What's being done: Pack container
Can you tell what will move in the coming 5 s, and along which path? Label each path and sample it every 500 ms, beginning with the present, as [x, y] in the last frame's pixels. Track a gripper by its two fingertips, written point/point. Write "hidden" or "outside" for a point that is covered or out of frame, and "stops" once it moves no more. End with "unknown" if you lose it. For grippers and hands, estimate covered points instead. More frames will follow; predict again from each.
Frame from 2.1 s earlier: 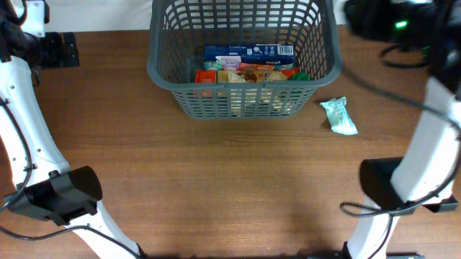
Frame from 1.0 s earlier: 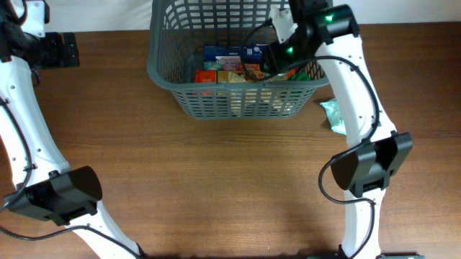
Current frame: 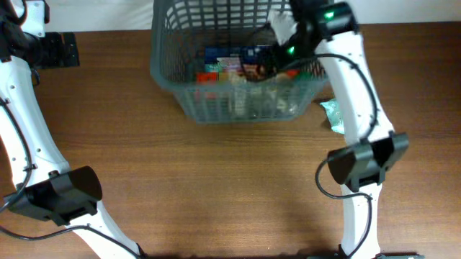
teal snack packet: [339, 116] [339, 116] [339, 116] [343, 114] [350, 112] [390, 65] [311, 24] [235, 47] [214, 78] [205, 99] [205, 99]
robot's right gripper: [260, 69]/[289, 57] [395, 1]/[443, 0] [372, 84]/[397, 97] [331, 111]/[353, 116] [341, 122]/[343, 122] [385, 65]/[387, 65] [298, 13]/[299, 13] [227, 56]/[227, 56] [219, 80]/[222, 78] [220, 79]/[240, 65] outside

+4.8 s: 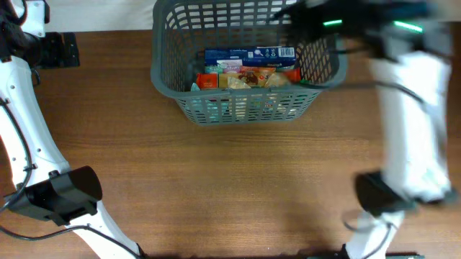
robot's left gripper: [31, 54]/[76, 50] [31, 54]/[76, 50] [31, 54]/[76, 50] [31, 54]/[76, 50] [31, 54]/[76, 50] [31, 54]/[76, 50] [31, 54]/[76, 50] [31, 54]/[76, 50] [31, 54]/[76, 50] [36, 66]/[81, 62] [38, 37]/[98, 40]
robot's right gripper: [291, 10]/outside [457, 11]/outside [437, 32]/outside [433, 38]/outside [444, 24]/outside [360, 142]/[409, 142] [329, 169]/[367, 165] [322, 172]/[358, 169] stops

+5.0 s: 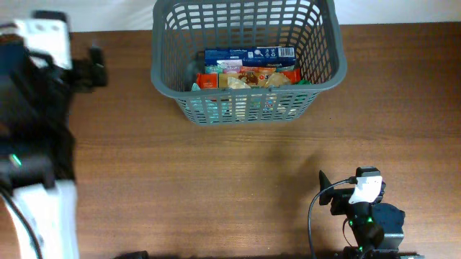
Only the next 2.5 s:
robot's left gripper: [38, 37]/[98, 40] [79, 105]/[138, 109] [104, 148]/[152, 147] [117, 155]/[160, 157] [121, 158]/[162, 161] [121, 158]/[162, 161]

